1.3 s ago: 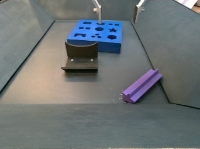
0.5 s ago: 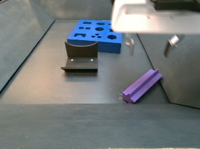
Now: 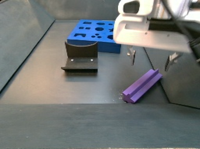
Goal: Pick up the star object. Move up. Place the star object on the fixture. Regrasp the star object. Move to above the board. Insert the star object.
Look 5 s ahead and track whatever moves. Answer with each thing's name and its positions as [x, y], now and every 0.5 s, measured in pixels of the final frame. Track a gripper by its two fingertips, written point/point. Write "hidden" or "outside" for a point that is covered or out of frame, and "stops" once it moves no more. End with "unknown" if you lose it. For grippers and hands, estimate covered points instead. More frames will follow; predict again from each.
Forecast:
purple star-shaped peg: [142, 86] [142, 86] [142, 86] [142, 86] [142, 86] [142, 86] [142, 86] [142, 83] [142, 78] [144, 71] [148, 60]
gripper: [134, 64]/[163, 68] [139, 77]/[168, 85] [138, 81]/[164, 92] [135, 78]/[160, 90] [136, 81]/[161, 94] [132, 83]/[156, 96] [139, 86]/[149, 92] [137, 84]/[148, 90] [137, 80]/[147, 86] [140, 71]/[152, 77] [143, 61]/[155, 67]

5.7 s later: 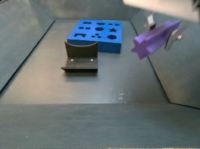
purple star-shaped peg: [156, 39] [137, 21] [122, 12] [108, 9] [97, 10] [87, 12] [80, 14] [81, 30] [80, 44] [79, 47] [79, 46]
gripper: [150, 40]/[165, 46] [131, 24]/[145, 27] [115, 16]/[128, 17] [101, 12]/[113, 13] [90, 14]/[102, 15] [80, 14]/[92, 14] [74, 13]/[86, 13] [76, 28]/[87, 28] [76, 46]/[86, 46] [75, 49]/[85, 49] [67, 42]/[90, 42]

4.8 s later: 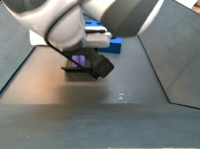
gripper: [68, 46]/[91, 46] [66, 32]/[90, 32] [63, 13]/[88, 12] outside outside outside outside outside outside [66, 2]/outside [69, 22]/[93, 21]

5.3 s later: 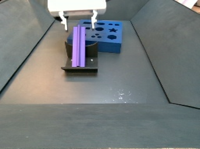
purple star-shaped peg: [79, 46] [80, 41] [80, 25] [79, 5] [92, 1] [104, 0] hidden hidden [112, 2] [112, 9] [112, 14]
gripper: [70, 32]/[92, 31] [76, 35]/[86, 35] [75, 16]/[86, 16] outside outside outside outside outside outside outside [107, 2]/[115, 3]

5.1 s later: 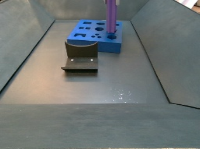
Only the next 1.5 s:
purple star-shaped peg: [112, 15] [113, 15] [114, 14] [116, 14]

